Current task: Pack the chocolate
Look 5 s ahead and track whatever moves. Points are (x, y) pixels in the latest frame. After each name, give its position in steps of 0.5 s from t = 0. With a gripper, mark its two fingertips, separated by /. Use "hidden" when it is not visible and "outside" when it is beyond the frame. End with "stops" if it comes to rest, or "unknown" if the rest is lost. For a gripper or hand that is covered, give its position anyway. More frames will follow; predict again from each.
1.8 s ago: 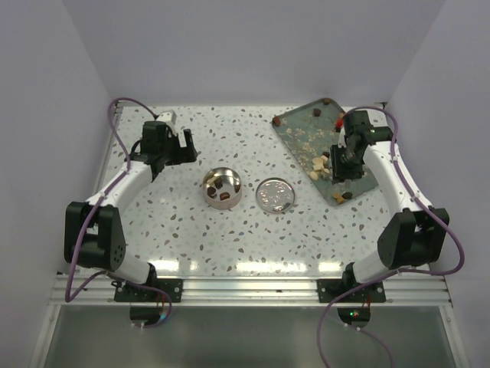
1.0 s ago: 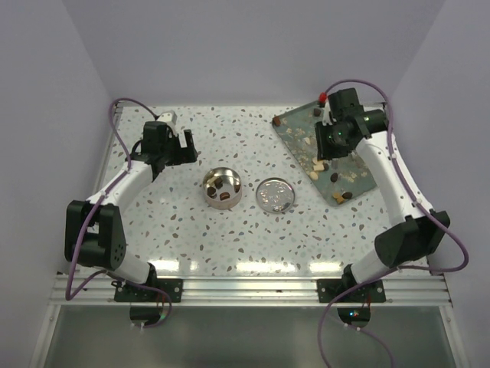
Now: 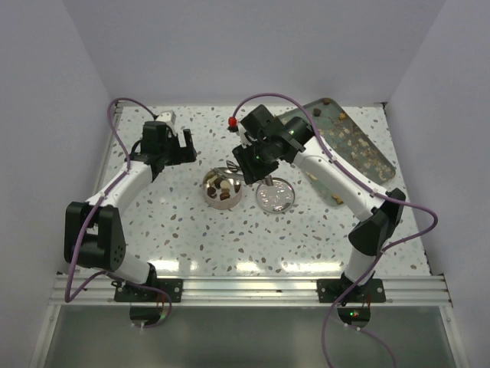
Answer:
metal tongs: (243, 174) (272, 157) (321, 153) (340, 160) (339, 167) (338, 171) (342, 157) (301, 154) (250, 157) (246, 161) (245, 160)
round dark chocolate: hidden (327, 169) (327, 169) (327, 169) (327, 169) (327, 169) hidden hidden (231, 150) (224, 158) hidden
robot's right gripper: (247, 181)/(257, 176) (258, 167)/(268, 162) (332, 162)/(343, 161) (339, 169)/(349, 168) (337, 170)/(347, 170) (335, 177)/(345, 176) (338, 176)/(344, 176) (307, 153)/(313, 152) (253, 163)/(258, 160) (249, 168)/(256, 164) (250, 168)/(256, 165)

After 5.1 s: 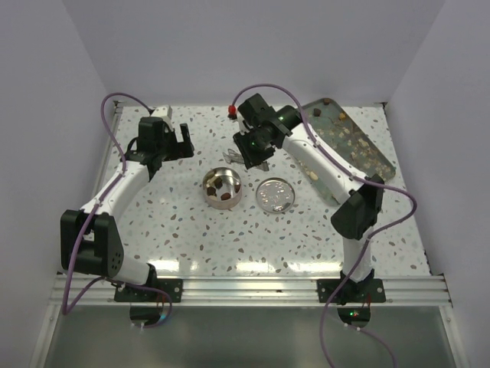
round metal tin: (222, 188) (222, 188) (222, 188) (222, 188) (222, 188) (222, 188) (221, 189) (218, 189) (208, 189) (197, 189) (191, 189)
metal tongs: (245, 160) (262, 139) (262, 149) (263, 153) (261, 147) (261, 146) (260, 147) (255, 151) (253, 155) (249, 159) (242, 167)
small white chocolate: (225, 186) (225, 186) (225, 186) (225, 186) (225, 186) (225, 187) (222, 188) (209, 196) (198, 199) (187, 198) (182, 199)
round dark chocolate: hidden (249, 163) hidden hidden hidden hidden hidden hidden (224, 170) stops
robot's left gripper: (168, 151)/(193, 148) (166, 151)/(191, 147) (168, 153)/(192, 149) (168, 152)/(192, 148) (181, 176)/(205, 174) (184, 182)/(208, 180) (193, 185)/(203, 184) (196, 188)/(197, 188) (189, 187)/(190, 187) (169, 187)/(169, 187) (166, 187)/(173, 187)
robot's right gripper: (248, 166)/(255, 163) (261, 144)/(269, 141) (265, 165)/(272, 161) (264, 159)/(272, 155) (262, 152)/(270, 148) (263, 154)/(271, 150) (263, 153)/(271, 150) (260, 155)/(268, 151) (254, 163)/(262, 159) (252, 164)/(259, 160) (245, 173)/(253, 169)

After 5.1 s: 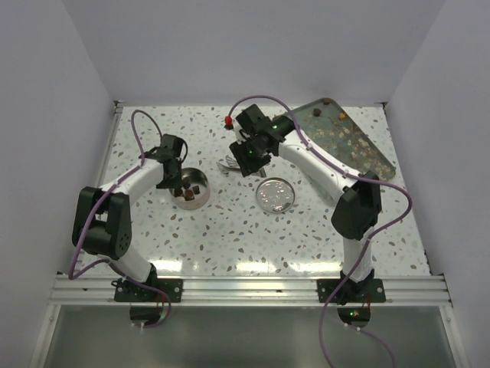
round metal tin: (190, 189) (190, 189) (190, 189) (190, 189) (190, 189) (190, 189) (194, 188) (208, 187) (223, 186) stops
metal tongs: (241, 168) (242, 169) (243, 171) (232, 175) (218, 180) (218, 175) (233, 163) (267, 144) (289, 144) (315, 142) (342, 156)
small white chocolate: (181, 199) (181, 199) (181, 199) (181, 199) (181, 199) (181, 199) (185, 198) (200, 197) (214, 195) stops
round dark chocolate: (224, 171) (225, 170) (226, 168) (211, 172) (193, 177) (195, 185) (199, 185) (214, 184) (229, 183) stops
robot's left gripper: (165, 187)/(175, 187) (163, 187)/(178, 186) (164, 186)/(178, 186) (162, 183)/(177, 181) (159, 186)/(174, 182) (162, 188)/(176, 185) (169, 187)/(175, 185) (190, 189)/(194, 188) (206, 184)/(211, 183) (198, 175)/(222, 173) (160, 143)/(185, 136)
robot's right gripper: (245, 174)/(252, 169) (244, 178)/(251, 173) (247, 179)/(251, 176) (243, 167)/(248, 164) (222, 187)/(226, 182) (221, 186)/(227, 179) (234, 169)/(240, 163) (270, 150)/(278, 146) (290, 151)/(298, 148) (312, 145)/(321, 143) (340, 165)/(349, 164)

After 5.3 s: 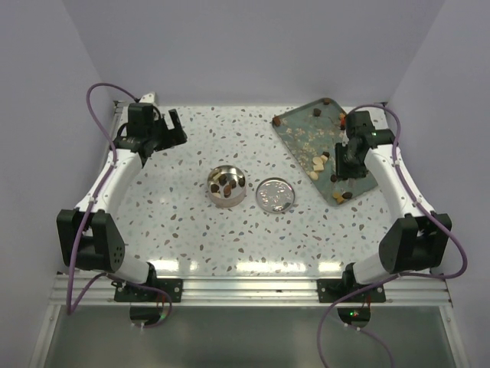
metal tongs: (343, 170) (342, 175) (340, 181) (342, 170) (316, 157) (249, 165) (243, 167) (263, 153) (312, 159) (328, 164) (328, 168)
oval dark chocolate: (334, 178) (333, 179) (333, 180) (333, 168) (305, 149) (230, 158) (225, 181) (223, 189) stops
robot's left gripper: (161, 143)/(185, 136) (161, 143)/(185, 136) (161, 143)/(185, 136) (161, 144)/(186, 137) (161, 146)/(186, 139) (162, 150)/(186, 143) (162, 150)/(186, 143) (162, 150)/(186, 143) (162, 152)/(186, 146) stops
robot's right gripper: (340, 179)/(349, 179) (339, 182)/(348, 182) (339, 186)/(347, 186) (341, 176)/(348, 177) (314, 163)/(320, 162) (253, 168)/(258, 165) (245, 174)/(253, 170) (261, 159)/(268, 156) (322, 165)/(330, 163) (326, 167)/(335, 166) (325, 174)/(335, 173)

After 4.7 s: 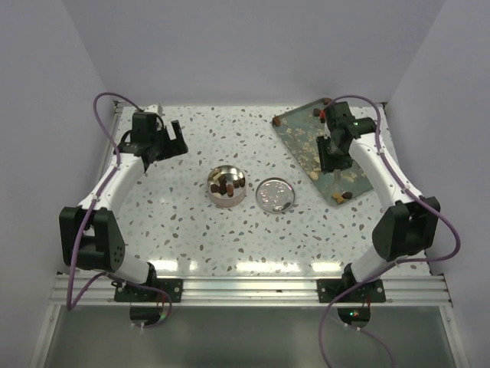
metal tongs: (328, 166) (328, 169) (326, 169) (328, 162) (320, 155) (282, 155) (246, 169) (243, 172) (251, 159) (268, 138) (263, 141)
rectangular white chocolate: (318, 167) (318, 167) (317, 168) hidden hidden (267, 146) (228, 165) (227, 180) stops
robot's right gripper: (325, 172)/(335, 171) (325, 174)/(335, 173) (323, 175)/(333, 173) (324, 175)/(333, 174) (326, 155)/(333, 154) (276, 157)/(283, 154) (249, 178)/(256, 174) (247, 181)/(255, 176) (246, 167)/(255, 163) (269, 146)/(278, 143) (263, 156)/(270, 152)

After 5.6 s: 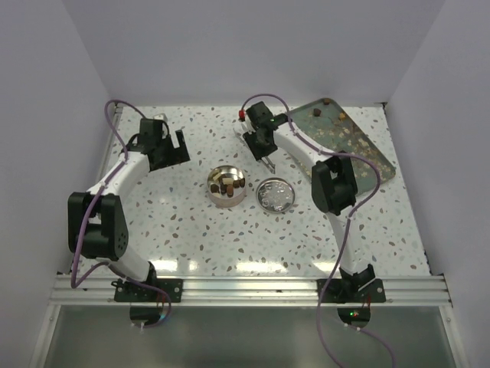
round silver lid: (275, 195) (275, 195) (275, 195) (275, 195) (275, 195) (275, 195) (277, 194) (280, 193) (274, 168) (269, 149) (266, 148)
robot's left gripper: (165, 165)/(189, 158) (165, 166)/(188, 159) (164, 165)/(188, 159) (160, 159)/(186, 153) (181, 155)/(207, 152) (185, 160)/(210, 157) (190, 160)/(216, 159) (213, 154)/(237, 158) (239, 151)/(258, 156) (249, 147)/(265, 150) (258, 150)/(260, 150)
robot's right gripper: (258, 159)/(265, 155) (261, 157)/(273, 152) (259, 153)/(279, 145) (279, 165)/(302, 156) (286, 188)/(304, 184) (288, 192)/(299, 190) (292, 194)/(296, 193) (299, 193)/(299, 193) (293, 148)/(293, 148) (287, 148)/(287, 148) (286, 145)/(287, 145)

